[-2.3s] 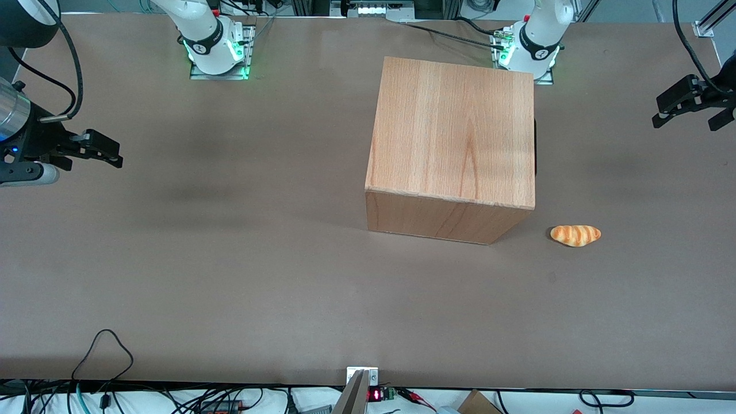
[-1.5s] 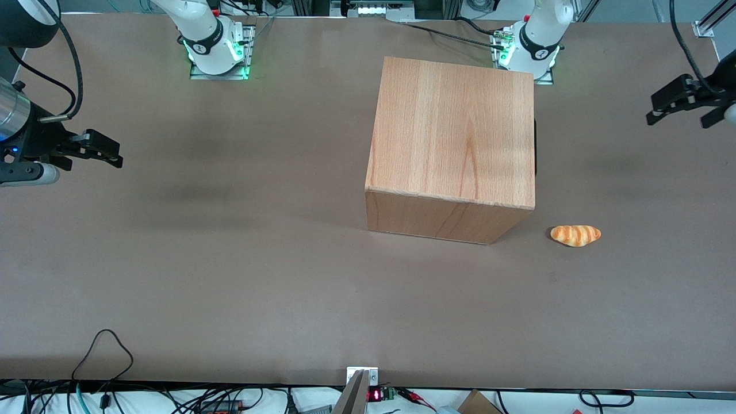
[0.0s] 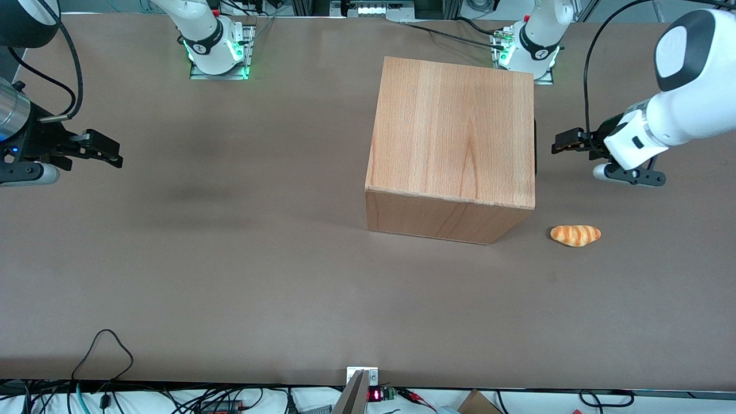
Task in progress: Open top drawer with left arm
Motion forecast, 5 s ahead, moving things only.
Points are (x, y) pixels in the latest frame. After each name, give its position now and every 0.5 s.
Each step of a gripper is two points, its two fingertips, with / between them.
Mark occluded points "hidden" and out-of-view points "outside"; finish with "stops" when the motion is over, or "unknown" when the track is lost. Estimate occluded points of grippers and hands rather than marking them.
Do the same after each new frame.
wooden top drawer with black handle: (461, 151) (461, 151) (461, 151) (461, 151) (461, 151) (461, 151) (461, 151) (466, 151) (475, 152) (492, 153) (509, 154)
right gripper: (555, 140)/(552, 151) (550, 140)/(546, 150) (544, 139)/(540, 150) (539, 139)/(534, 149) (535, 139)/(532, 149) (532, 139)/(529, 149) (534, 143)/(533, 147) (538, 144)/(536, 149) (548, 146)/(545, 152) (564, 149)/(562, 155) (582, 152)/(580, 157)

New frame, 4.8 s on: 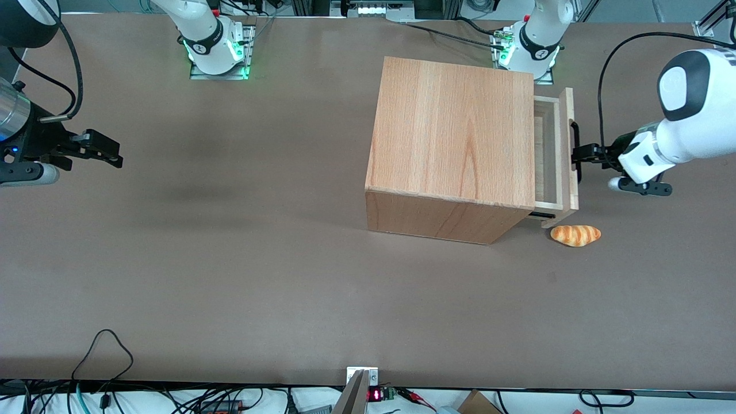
wooden top drawer with black handle: (501, 154) (521, 155) (533, 156) (539, 156) stops
right gripper: (574, 151)/(572, 156) (595, 152)/(593, 158) (614, 152)/(610, 159) (630, 151)/(624, 160) (643, 146)/(636, 157) (649, 130)/(642, 144) (642, 111)/(636, 128) (637, 103)/(632, 122) (638, 107)/(634, 125) (642, 116)/(637, 135) (645, 124)/(642, 143)

